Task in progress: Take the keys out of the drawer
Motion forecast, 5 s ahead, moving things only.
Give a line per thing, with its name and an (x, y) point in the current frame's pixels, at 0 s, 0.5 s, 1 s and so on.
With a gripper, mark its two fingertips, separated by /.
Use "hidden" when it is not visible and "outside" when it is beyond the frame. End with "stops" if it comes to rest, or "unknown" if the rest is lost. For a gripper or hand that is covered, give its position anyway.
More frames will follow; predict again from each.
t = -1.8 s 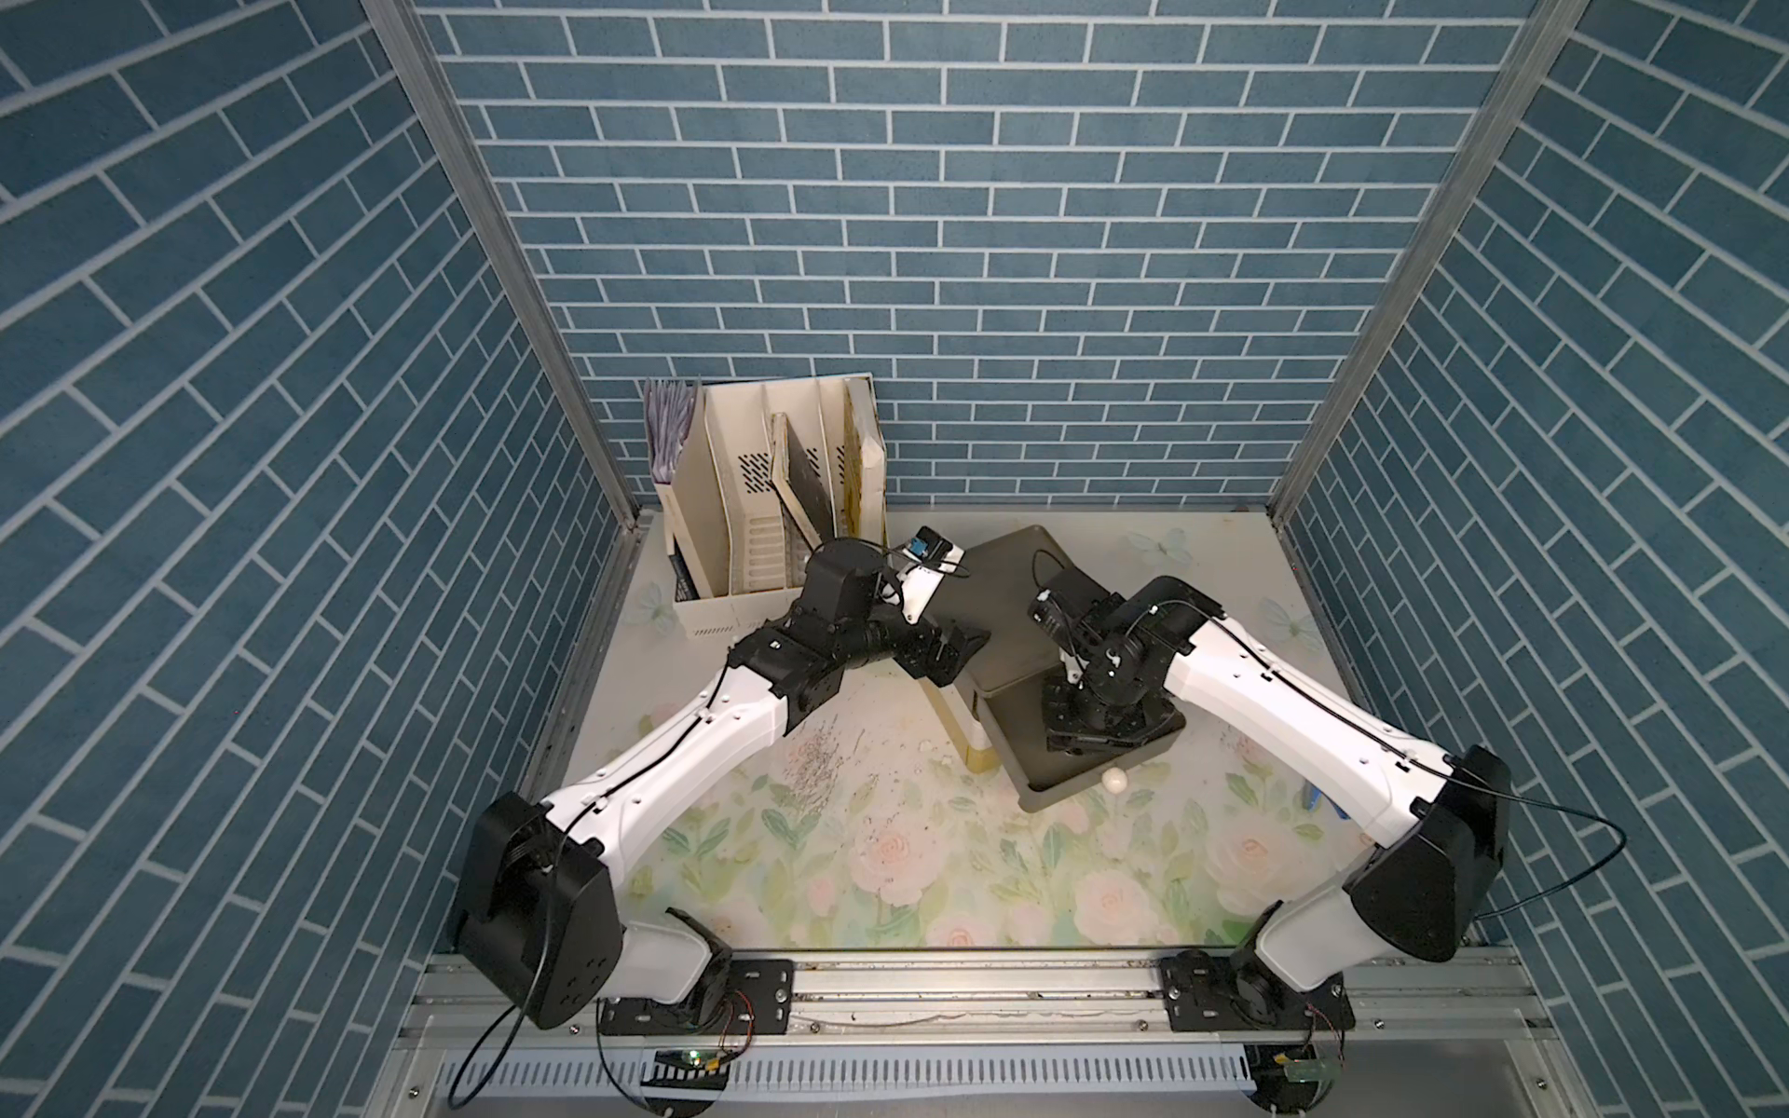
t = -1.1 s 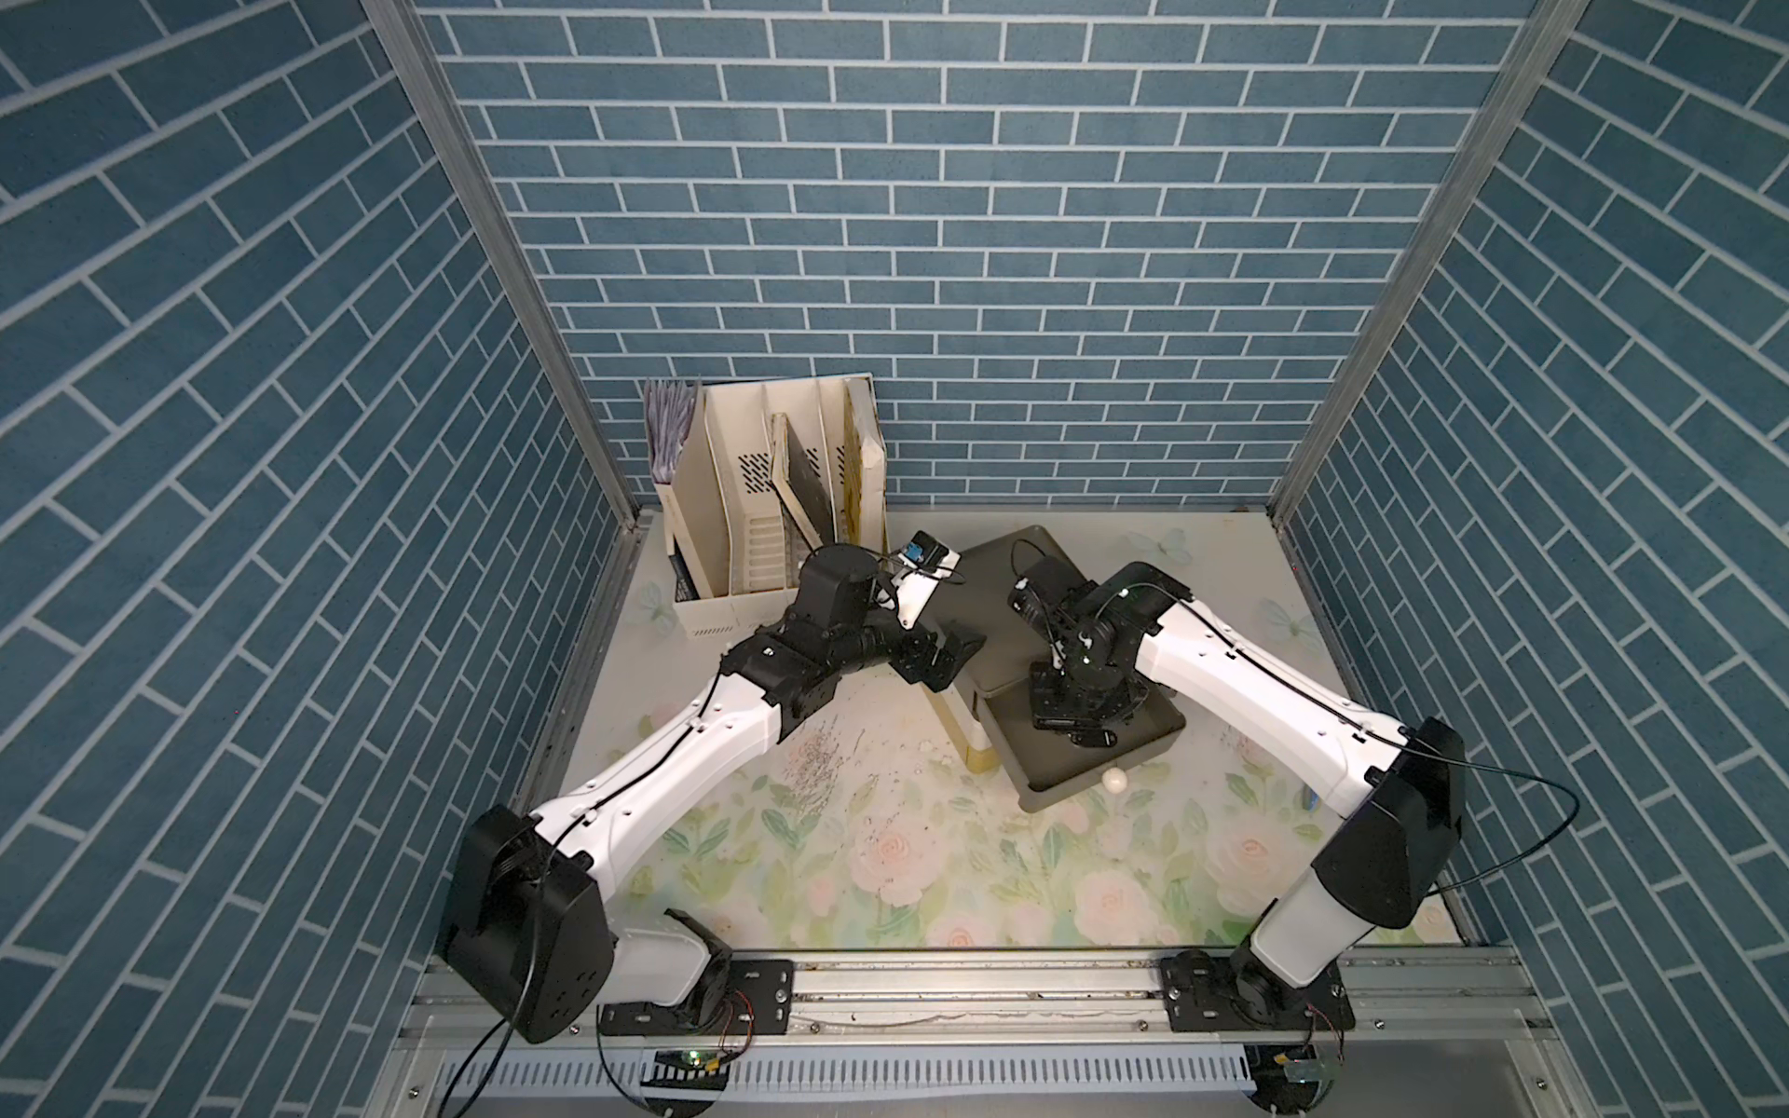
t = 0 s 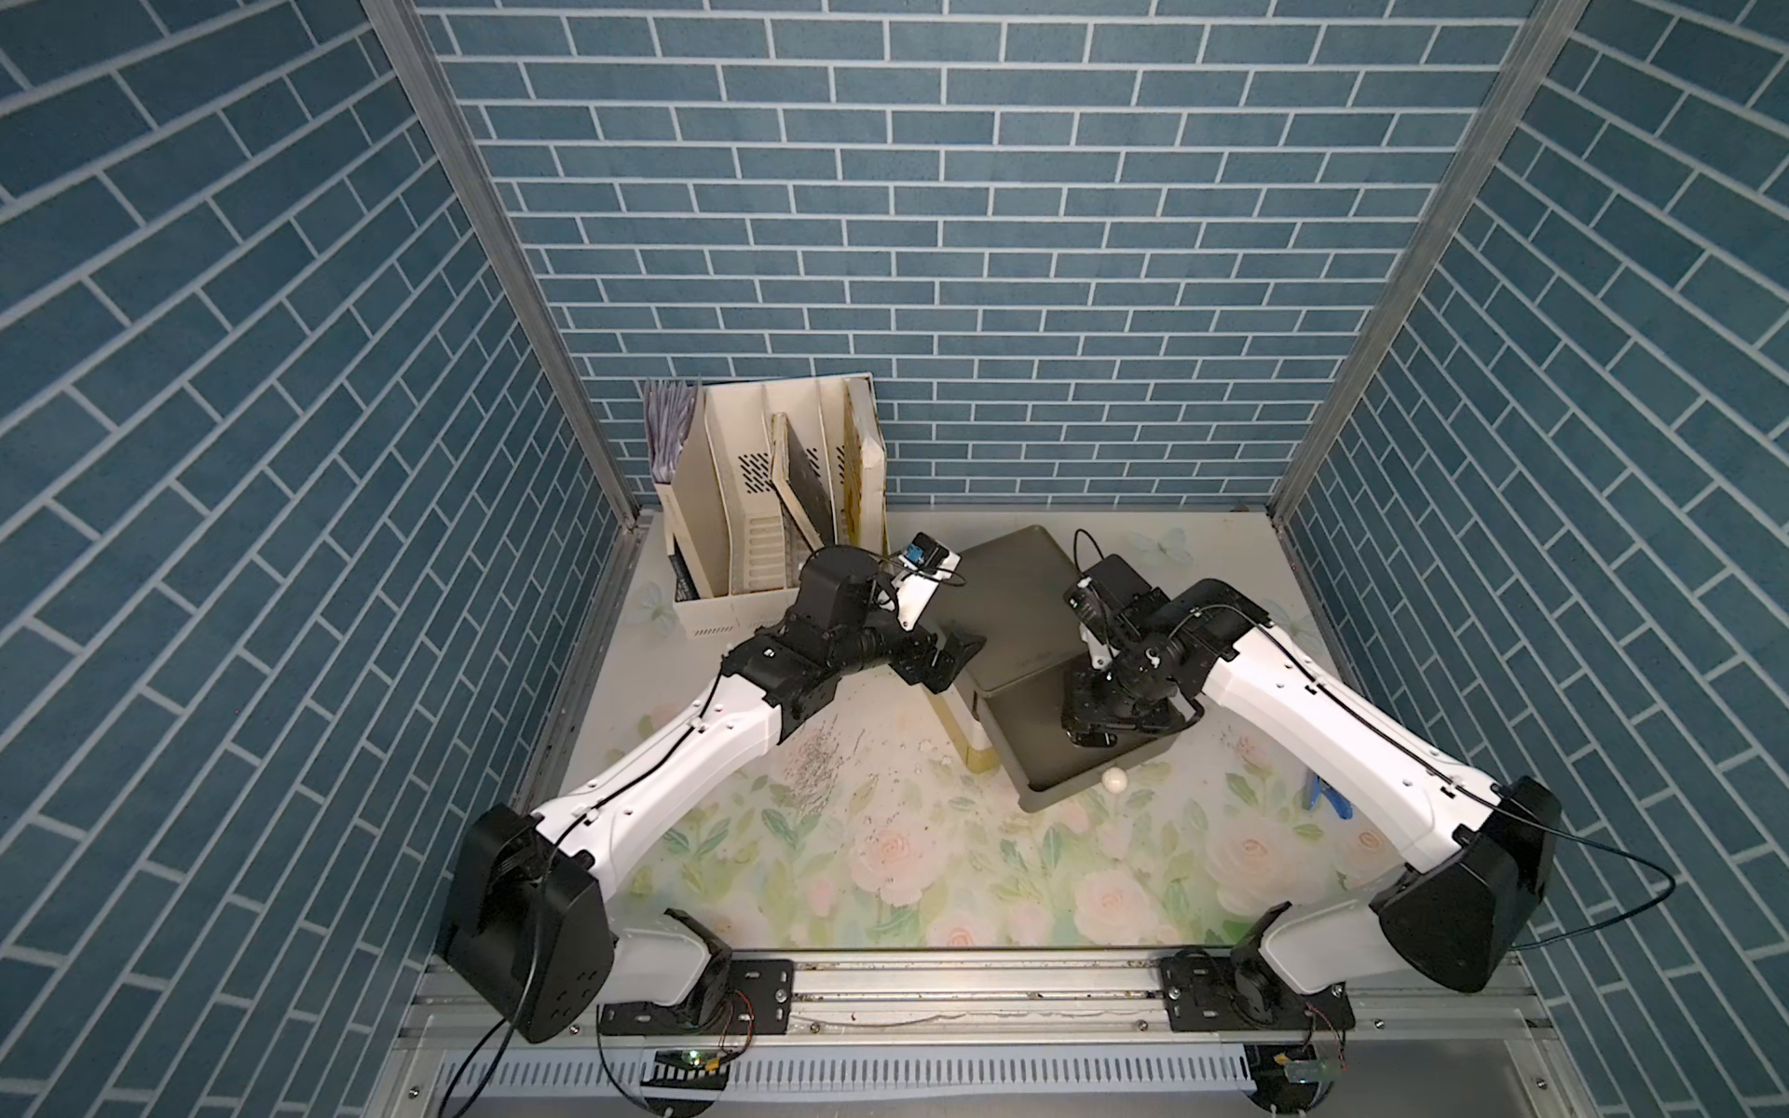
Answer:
right gripper: (1073, 738)/(1101, 746) (1068, 729)/(1096, 738) (1067, 733)/(1094, 743) (1073, 736)/(1098, 745) (1077, 723)/(1101, 732) (1076, 712)/(1099, 720) (1068, 733)/(1094, 740) (1067, 740)/(1090, 743) (1073, 730)/(1088, 735) (1077, 710)/(1088, 716) (1094, 671)/(1104, 678)

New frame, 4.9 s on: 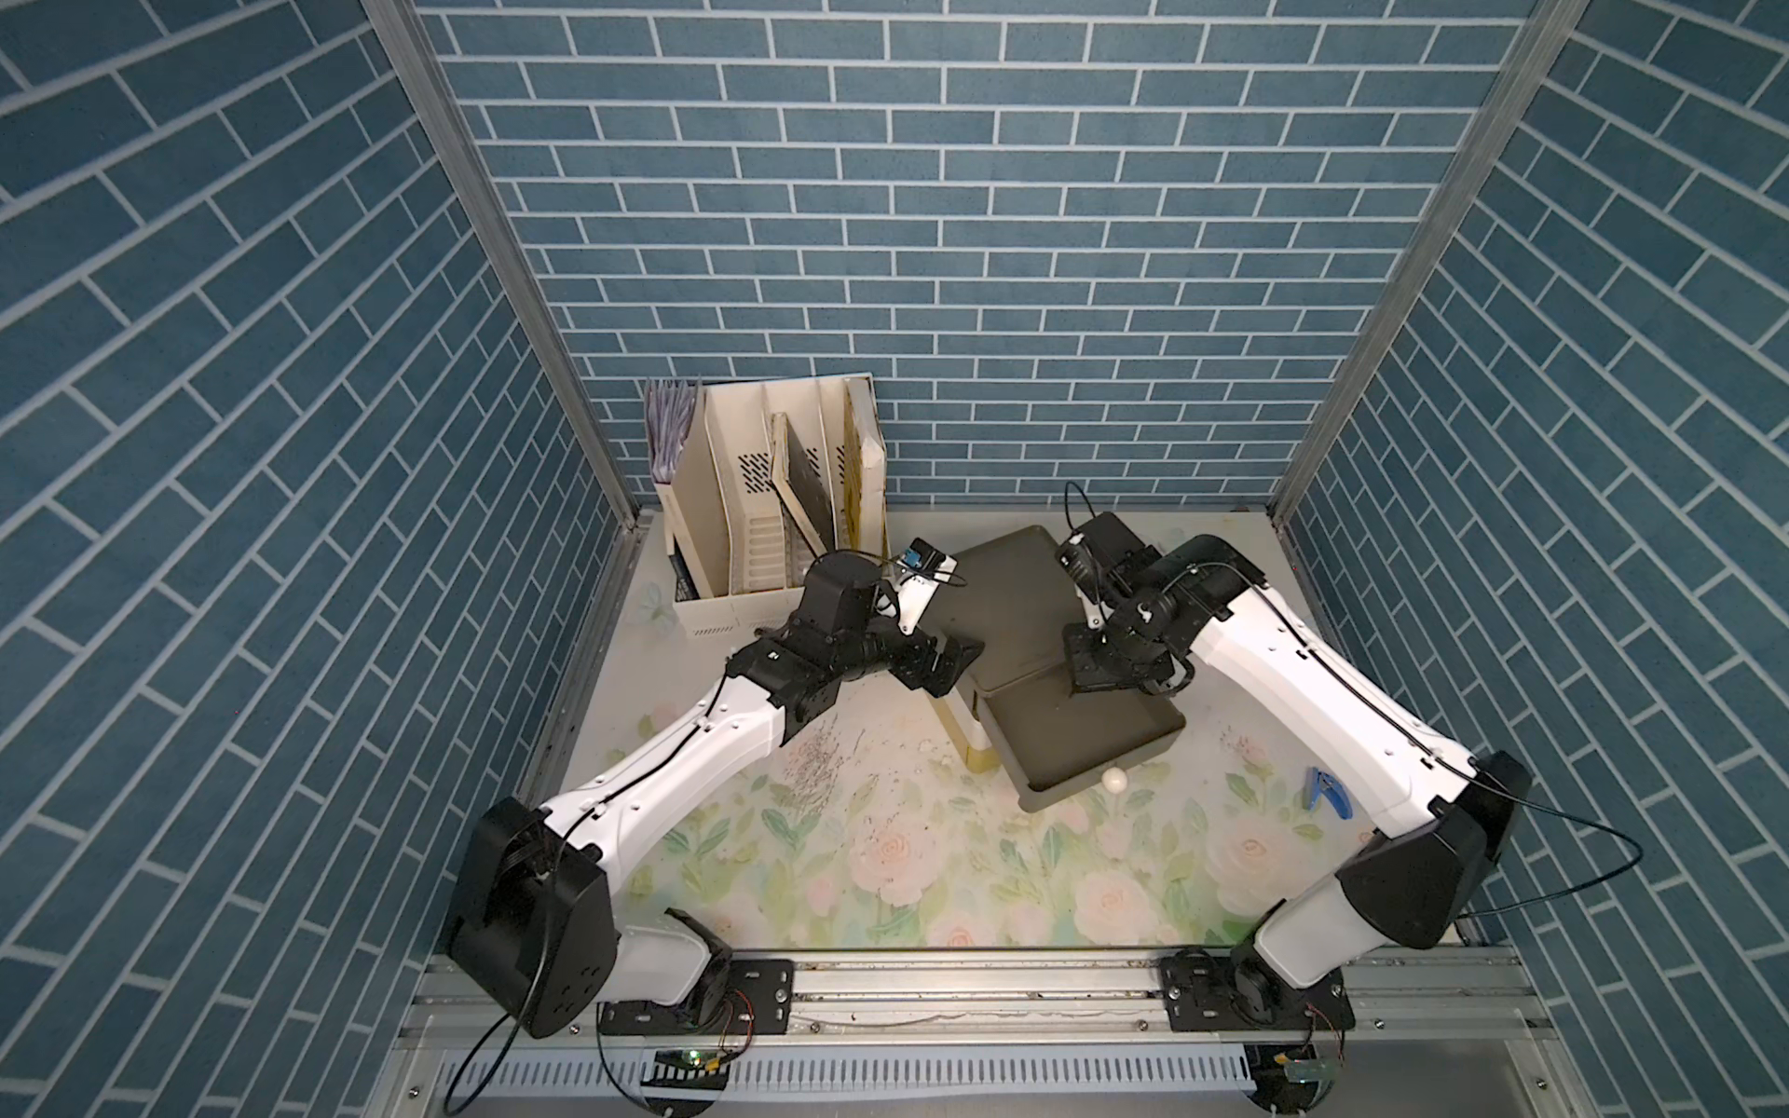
left gripper: (939, 696)/(984, 646) (953, 679)/(998, 629) (976, 648)/(1015, 598) (984, 655)/(1024, 606) (993, 661)/(1032, 613) (995, 662)/(1034, 615) (995, 662)/(1034, 615) (998, 659)/(1037, 612) (1012, 639)/(1049, 598) stops
right gripper: (1079, 682)/(1090, 688) (1152, 629)/(1160, 637) (1208, 674)/(1216, 682) (1200, 702)/(1208, 710) (1192, 729)/(1201, 738) (1184, 724)/(1192, 733) (1176, 700)/(1185, 713) (1175, 699)/(1186, 718) (1180, 717)/(1187, 728) (1172, 744)/(1176, 752) (1159, 760)/(1162, 769)

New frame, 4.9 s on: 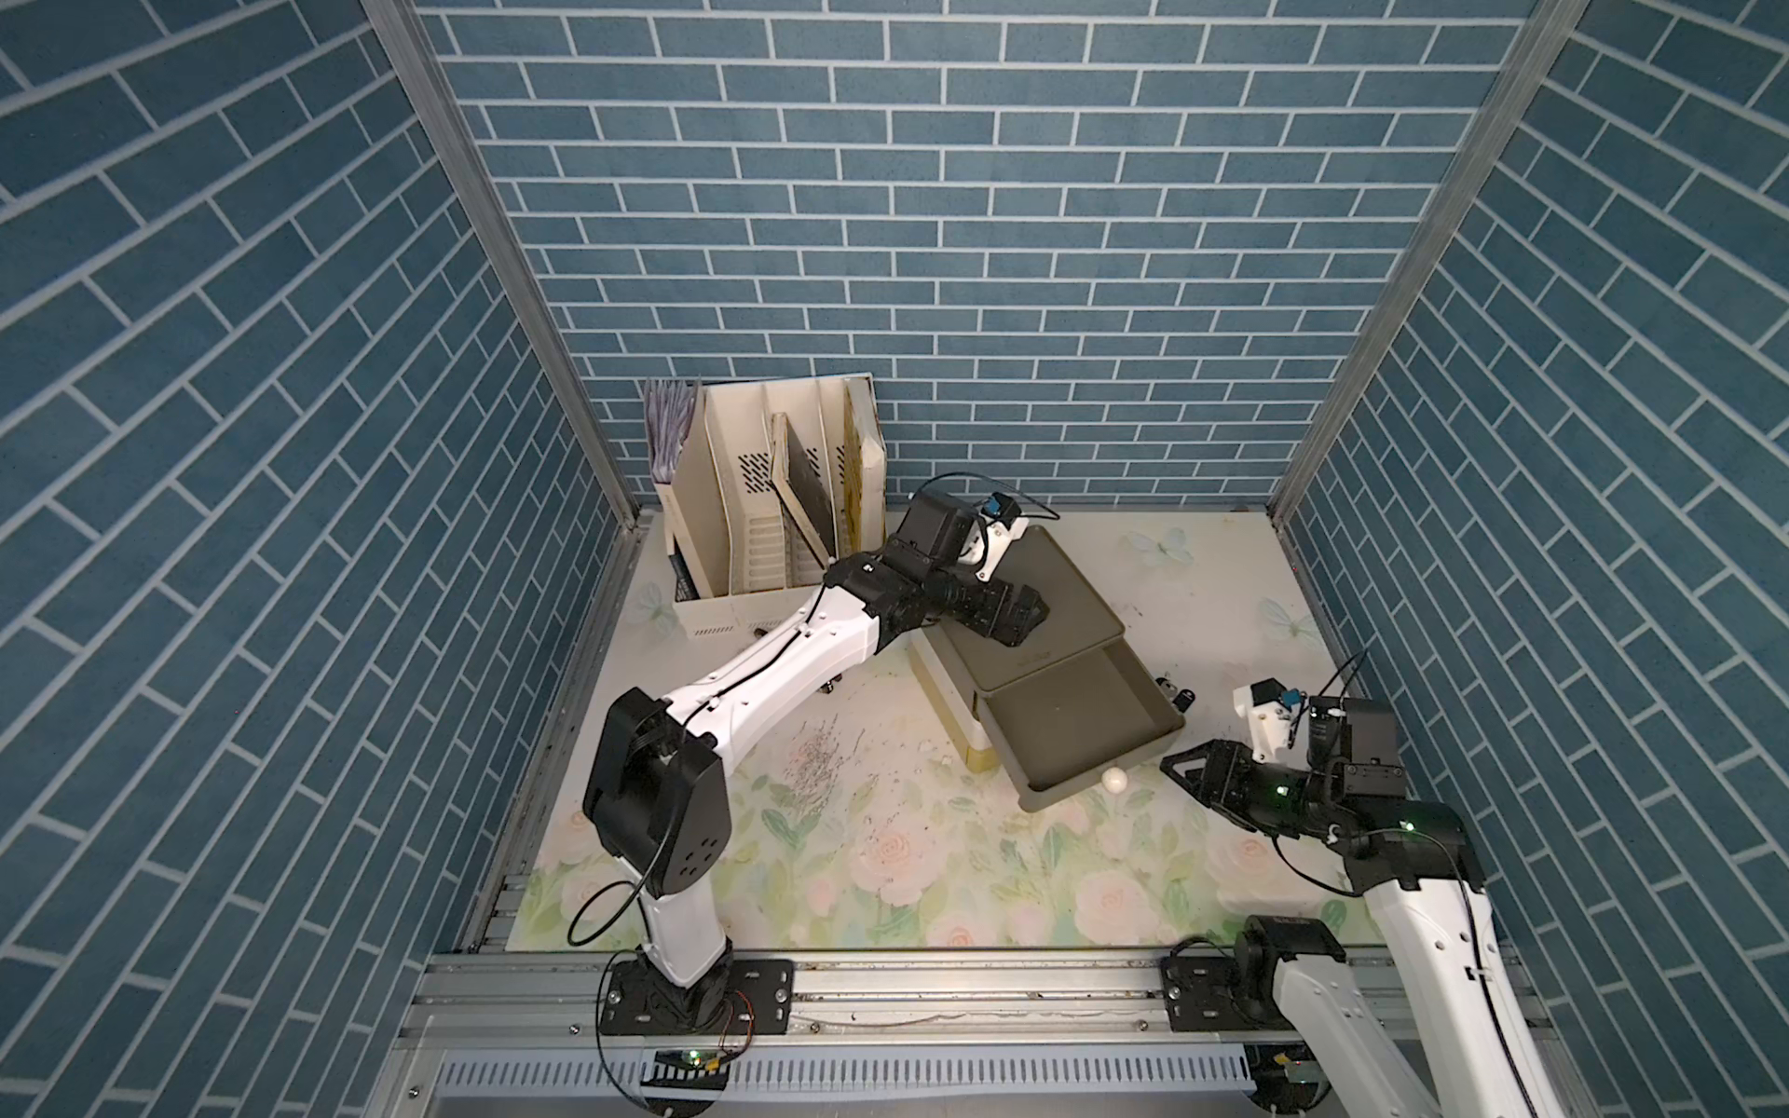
grey drawer with white knob: (1079, 724) (1079, 724) (1079, 713) (1065, 688) (1051, 668) (1045, 660) (1042, 654) (1037, 648) (1032, 640) stops
right gripper: (1160, 760)/(1163, 769) (1154, 760)/(1157, 769) (1135, 741)/(1138, 749) (1113, 718)/(1115, 727) (1101, 696)/(1104, 704) (1099, 688)/(1101, 696) (1097, 682)/(1099, 690) (1096, 676)/(1099, 685) (1090, 668)/(1093, 676) stops

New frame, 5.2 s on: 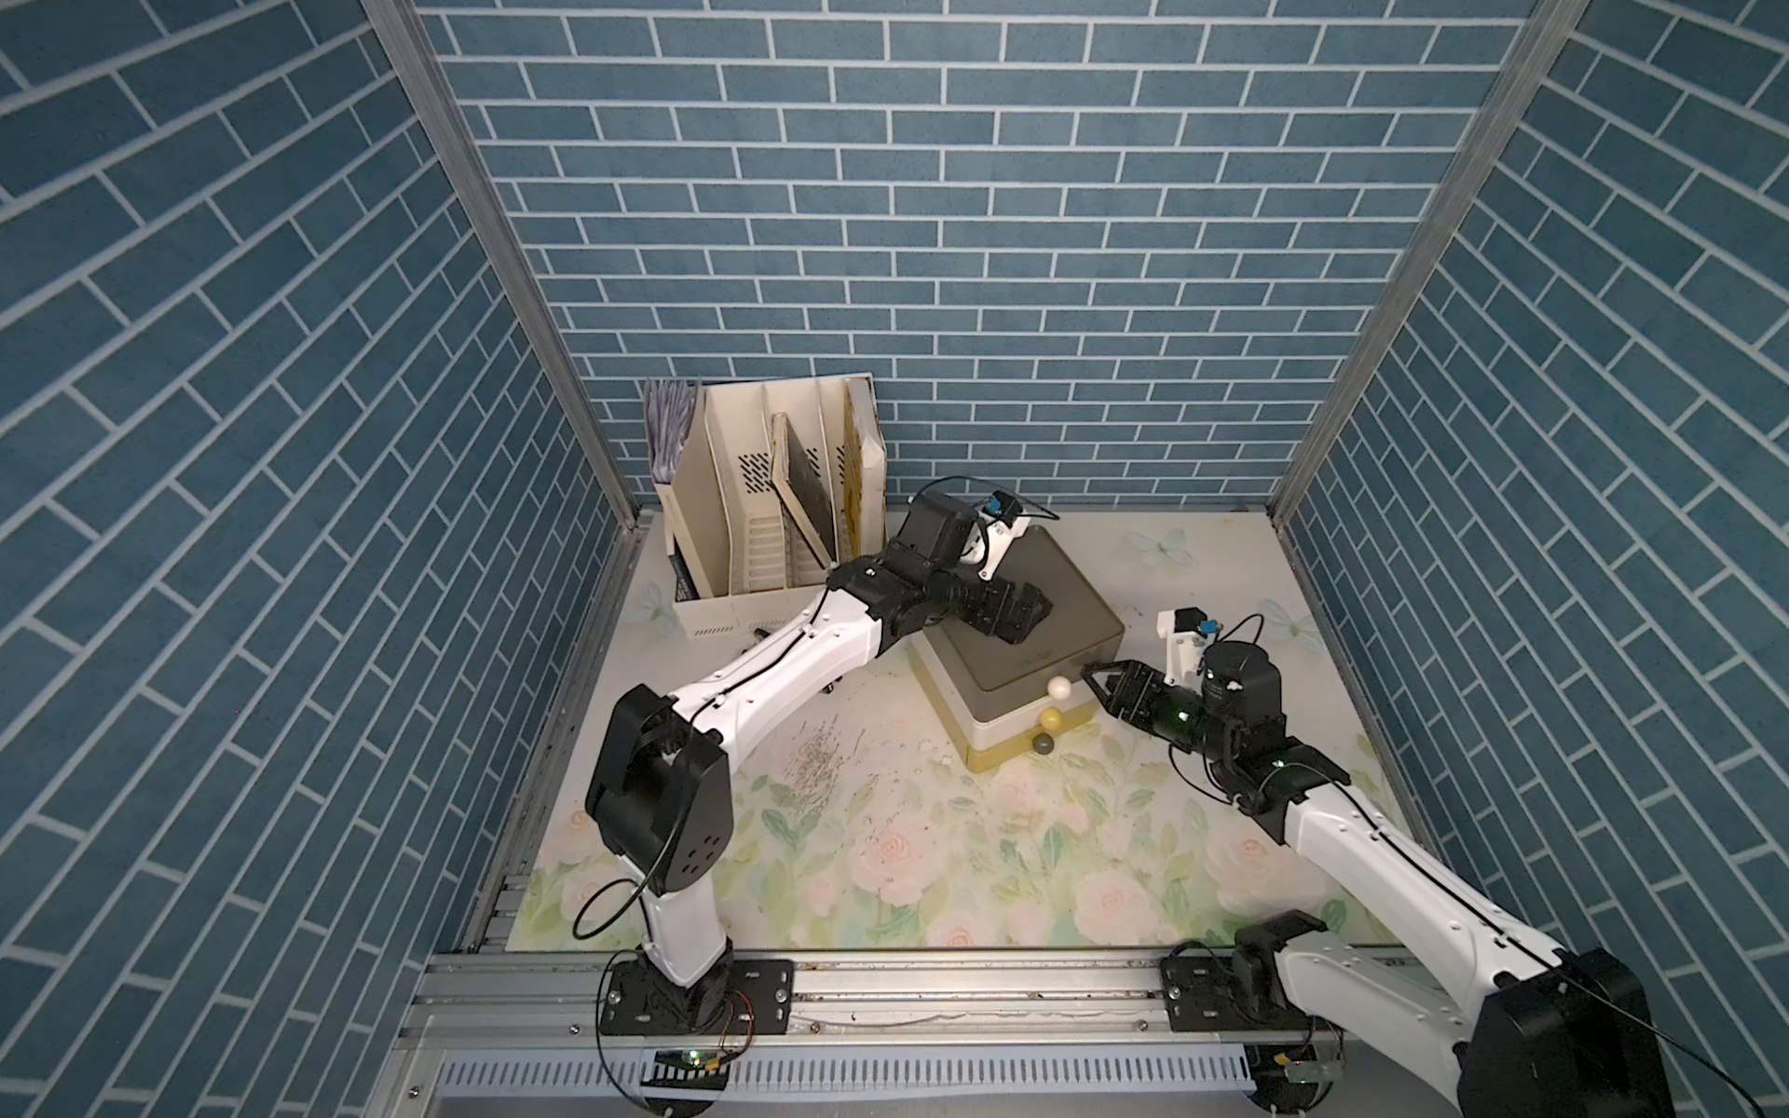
left gripper: (1017, 643)/(1051, 607) (1015, 638)/(1049, 602) (1006, 629)/(1037, 590) (987, 620)/(1020, 570) (939, 655)/(964, 593) (900, 675)/(918, 606) (916, 676)/(940, 613) (956, 655)/(991, 601) (971, 649)/(1009, 598) stops
right gripper: (1082, 668)/(1084, 676) (1091, 675)/(1094, 683) (1096, 676)/(1099, 685) (1110, 648)/(1113, 657) (1123, 616)/(1126, 624) (1127, 643)/(1129, 651) (1089, 717)/(1091, 726) (1057, 713)/(1058, 724) stops

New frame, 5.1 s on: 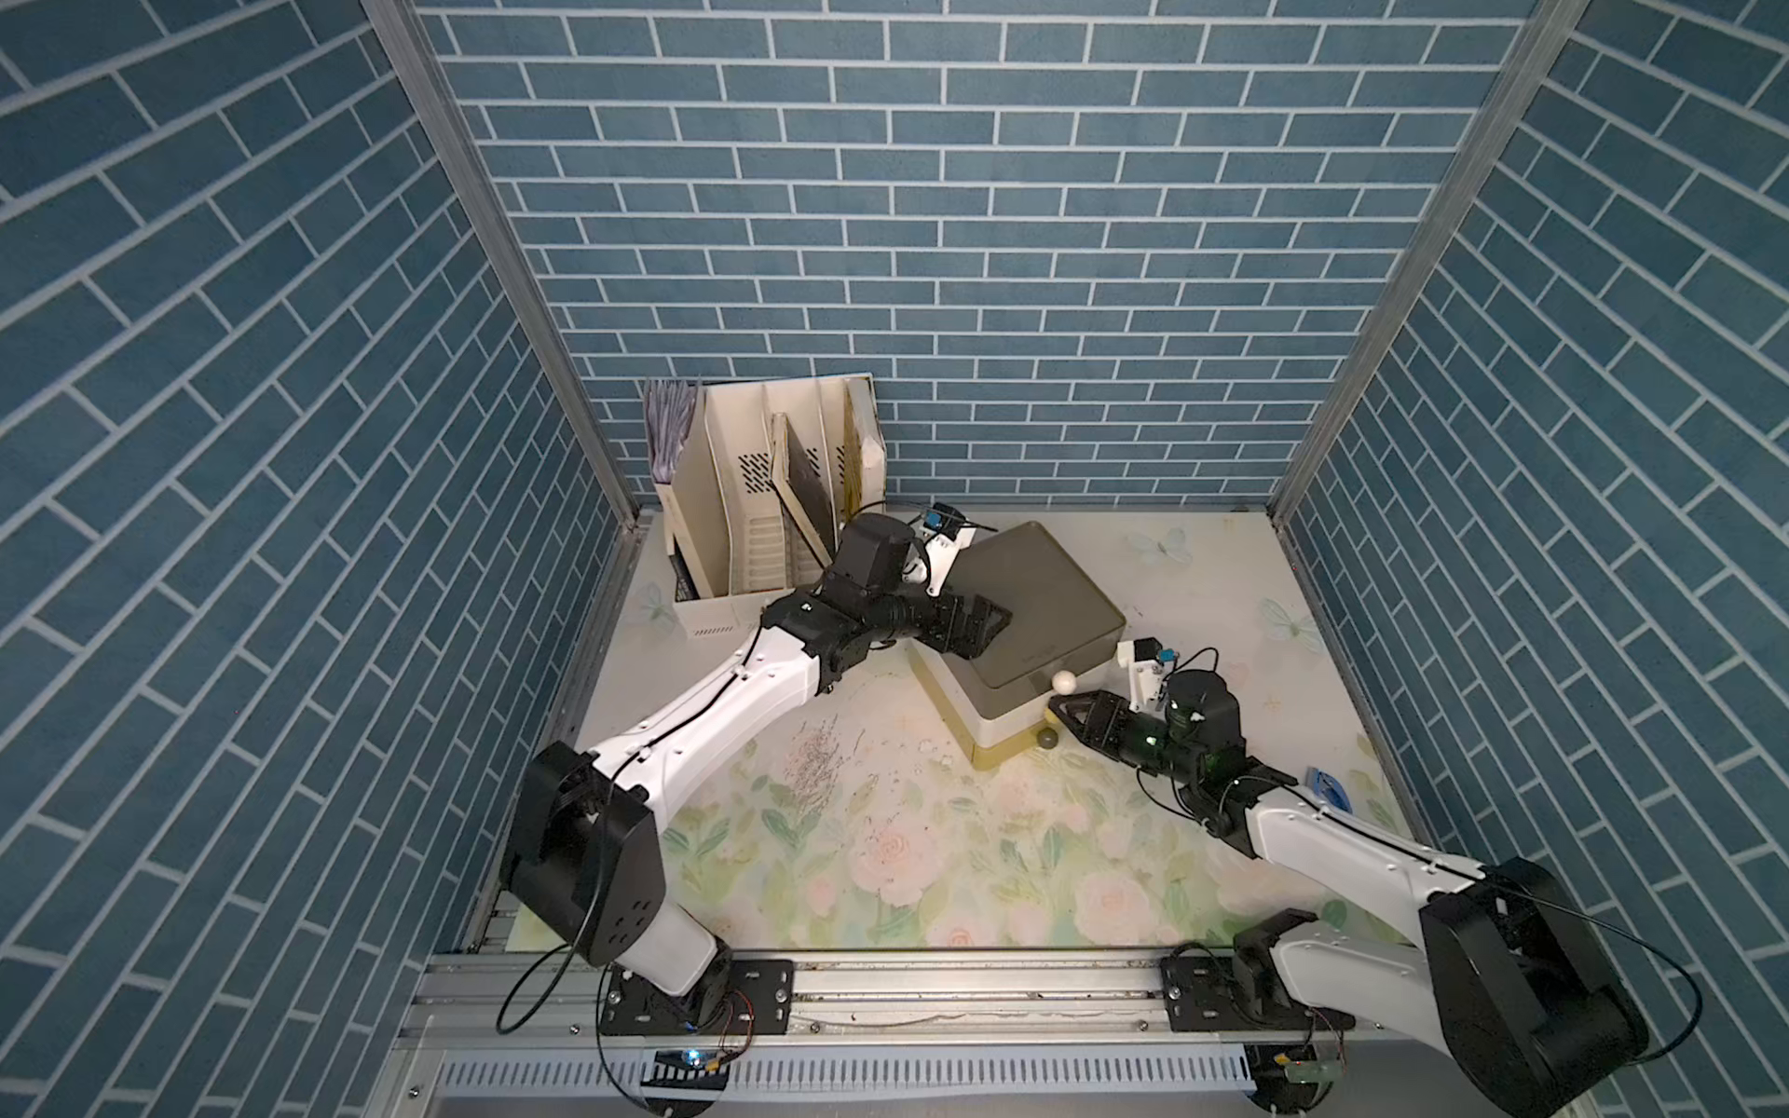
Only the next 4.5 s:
white drawer with yellow knob: (1020, 660) (1020, 660) (1020, 660) (1031, 674) (1054, 706) (1067, 722) (1077, 733) (1081, 741) stops
key with red tag: hidden hidden hidden hidden (1059, 702) (1067, 712) (1077, 724) (1083, 731) stops
right gripper: (1051, 702)/(1048, 713) (1048, 704)/(1048, 713) (1048, 704)/(1048, 713) (1061, 723)/(1061, 731) (1087, 760)/(1089, 769) (1103, 780)/(1106, 788) (1116, 794)/(1118, 802) (1122, 803)/(1125, 811) (1128, 807)/(1131, 817) (1131, 775)/(1134, 786)

